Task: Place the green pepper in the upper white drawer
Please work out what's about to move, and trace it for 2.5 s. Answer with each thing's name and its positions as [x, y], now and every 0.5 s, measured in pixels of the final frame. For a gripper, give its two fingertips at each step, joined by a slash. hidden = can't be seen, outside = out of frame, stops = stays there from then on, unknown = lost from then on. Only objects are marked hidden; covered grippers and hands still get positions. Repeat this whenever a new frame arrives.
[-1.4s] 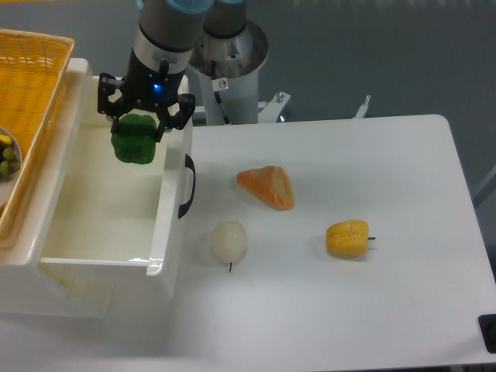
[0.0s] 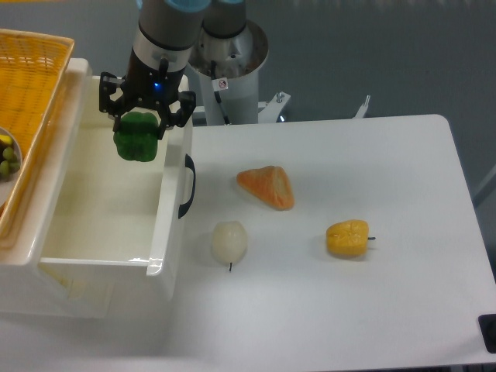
green bell pepper: [136, 136] [128, 141] [121, 154] [119, 183] stops
gripper: [154, 136]/[121, 130] [147, 141]/[112, 134] [138, 150]/[100, 142] [144, 150]/[93, 139] [158, 145]/[107, 135] [203, 137]/[151, 129]

